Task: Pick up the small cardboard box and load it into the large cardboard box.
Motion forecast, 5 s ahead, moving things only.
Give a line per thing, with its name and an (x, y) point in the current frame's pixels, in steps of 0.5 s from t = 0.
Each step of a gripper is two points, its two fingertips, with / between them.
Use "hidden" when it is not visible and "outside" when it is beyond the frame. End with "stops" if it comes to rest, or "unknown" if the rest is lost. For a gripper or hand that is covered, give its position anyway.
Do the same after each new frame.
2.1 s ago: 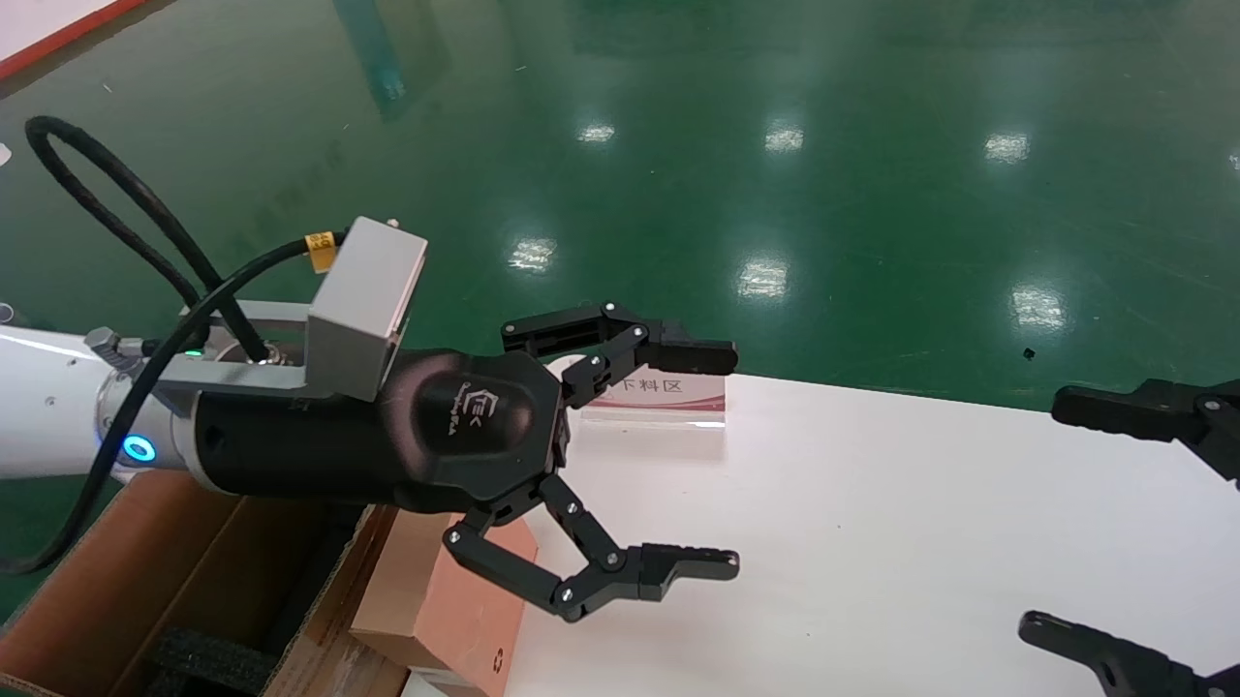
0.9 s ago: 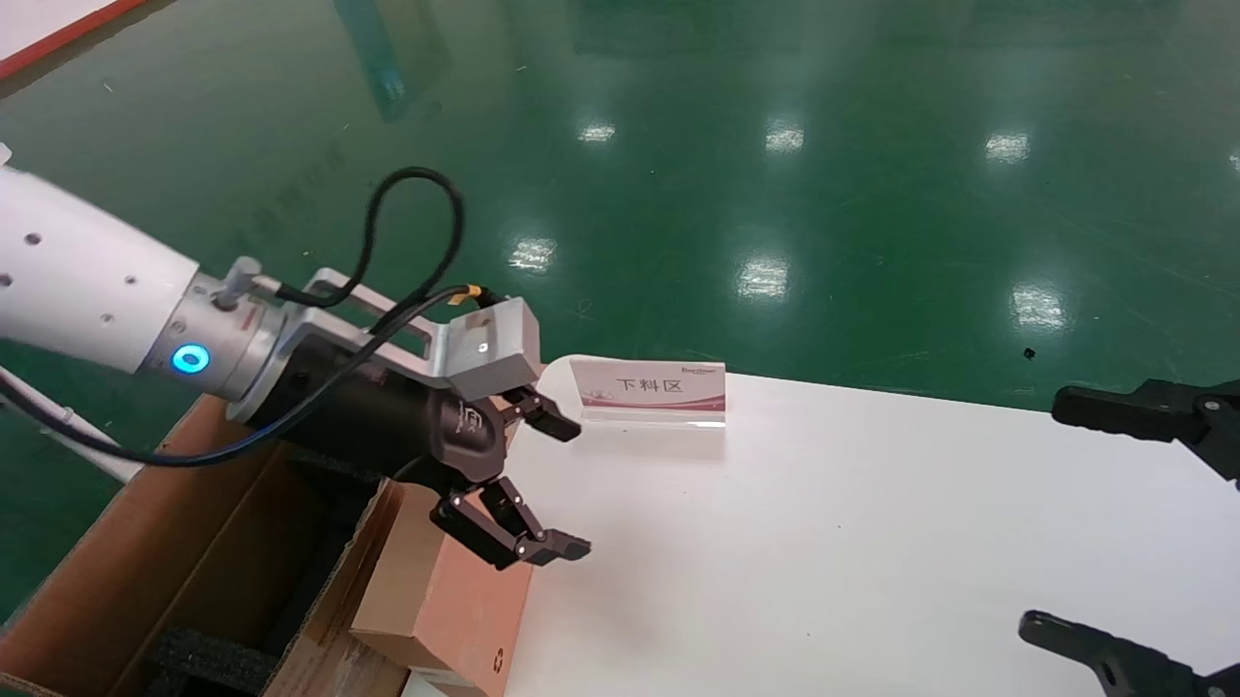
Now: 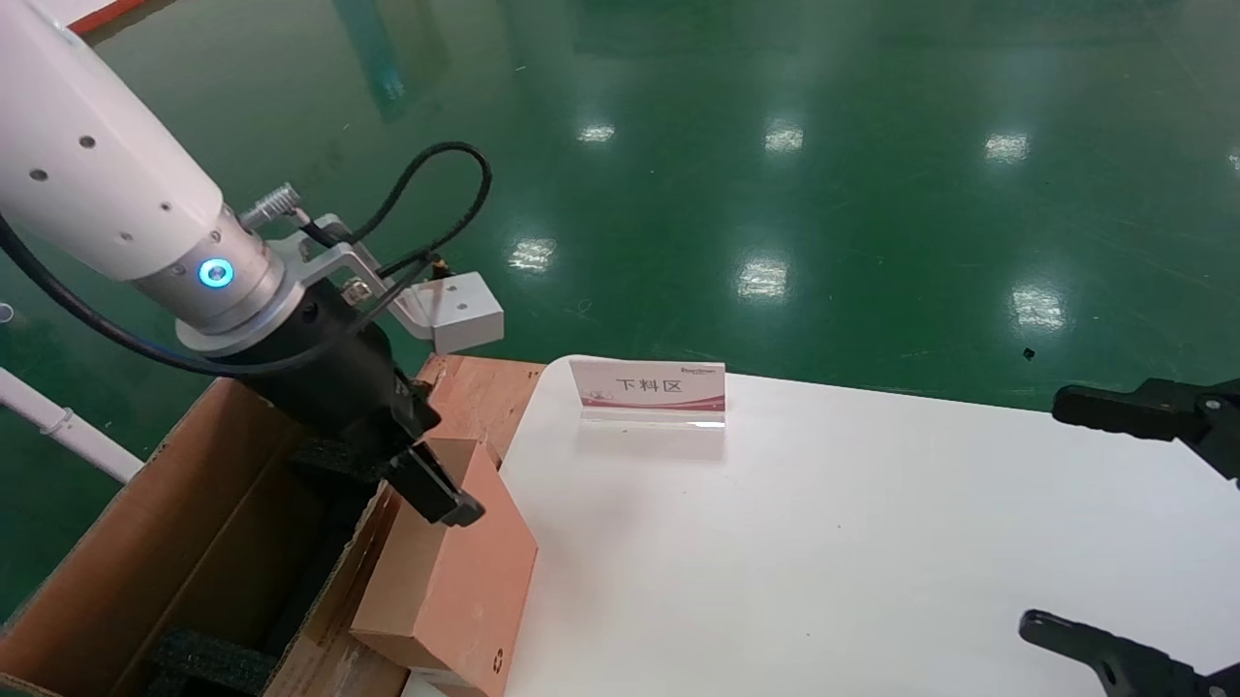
small cardboard box: (449, 571) (449, 571) (449, 571) (446, 572) (440, 573) (439, 574) (434, 580) (441, 536) (406, 424) (279, 330) (192, 407)
robot's left gripper: (487, 521)/(464, 443) (446, 559)/(418, 483) (440, 588)/(410, 514) (436, 607)/(406, 535) (430, 608)/(400, 536) (430, 607)/(401, 537) (429, 602)/(406, 546) (433, 567)/(420, 538) (420, 391)/(407, 370) (280, 309)/(262, 288) (160, 433)/(140, 416)
robot's right gripper: (1034, 635)/(1056, 401) (1034, 635)/(1056, 401) (1034, 635)/(1056, 401) (1034, 635)/(1056, 401) (1034, 634)/(1056, 401) (1032, 631)/(1054, 402) (1014, 601)/(1034, 416) (993, 544)/(1005, 451) (990, 506)/(993, 482) stops

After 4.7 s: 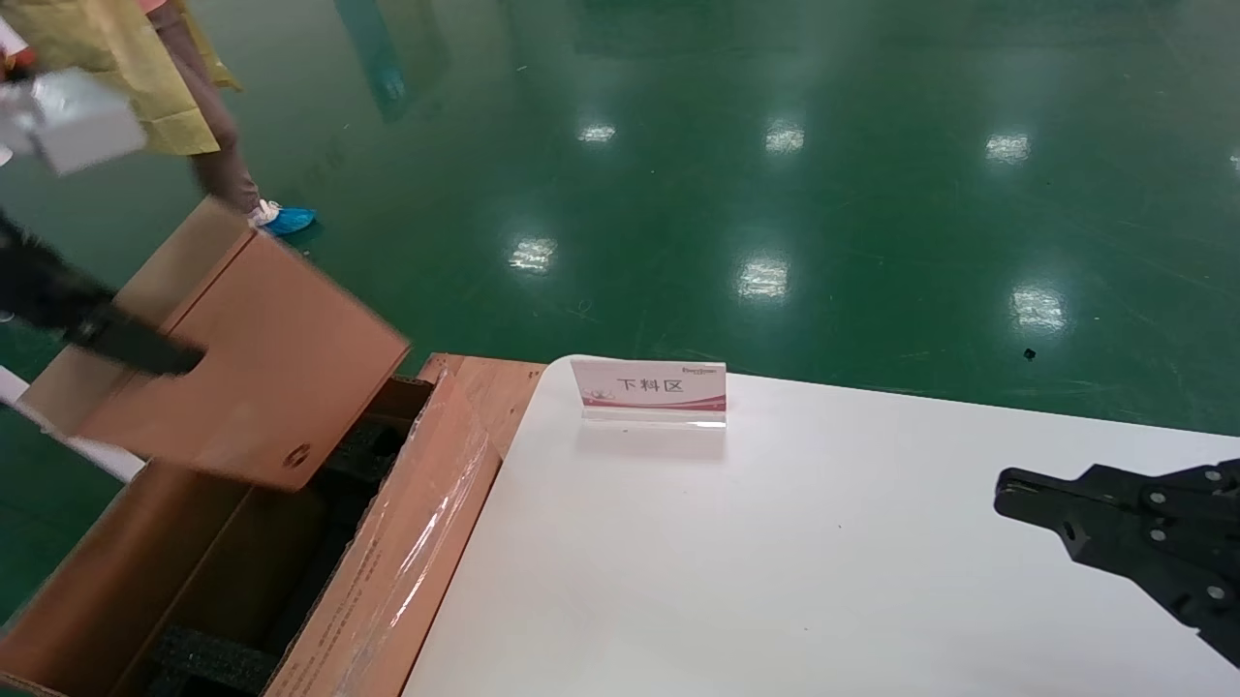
small cardboard box: (215, 350) (177, 444) (148, 519) (153, 522) (157, 525) (162, 519) (167, 507) (172, 501) (179, 520) (195, 542) (228, 562)
robot's left gripper: (224, 352)/(206, 332) (134, 478)/(115, 462) (130, 522)/(111, 508) (145, 526)/(127, 514) (162, 519)/(144, 507) (164, 508)/(148, 498) (170, 504)/(154, 495) (171, 484)/(155, 476) (173, 501)/(157, 492) (179, 525)/(164, 516) (183, 531)/(164, 521)
robot's right gripper: (990, 500)/(992, 488) (990, 515)/(995, 474) (999, 565)/(1014, 437) (1021, 613)/(1042, 410) (1034, 634)/(1056, 401) stops

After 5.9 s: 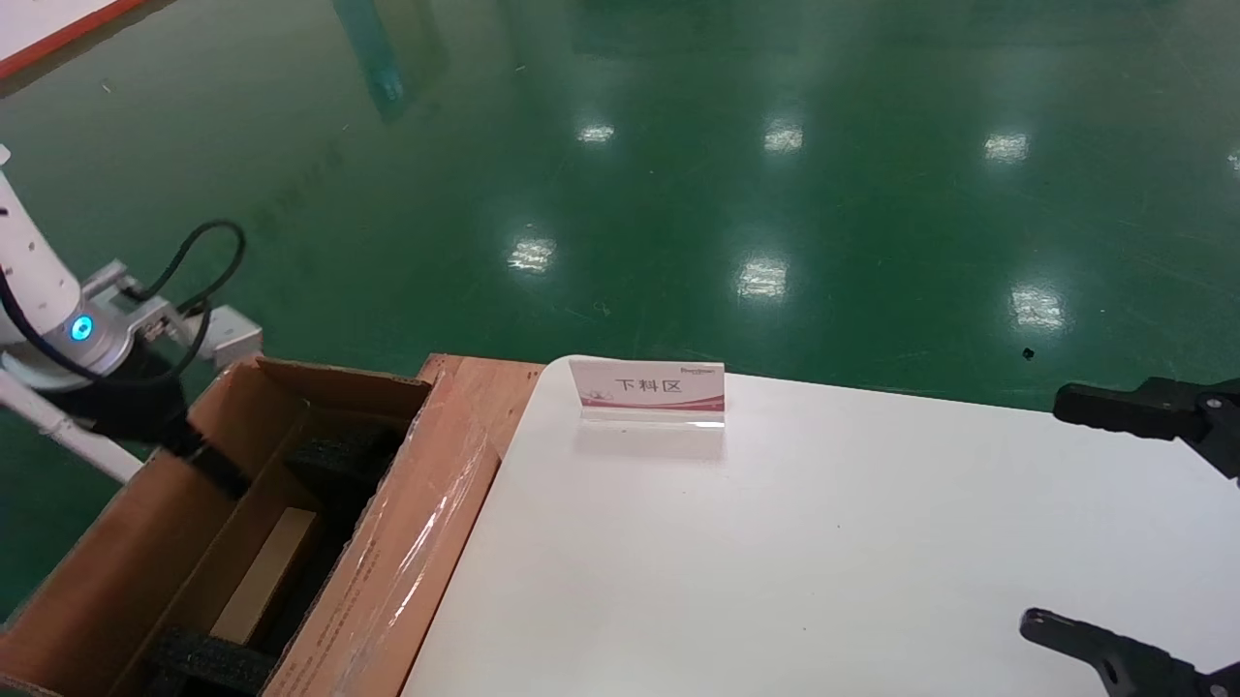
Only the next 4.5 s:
robot's left gripper: (254, 483)/(212, 445) (406, 404)/(376, 344) (468, 400)/(442, 334) (585, 456)/(568, 378) (694, 518)/(685, 417) (757, 560)/(755, 424) (728, 569)/(733, 393) stops

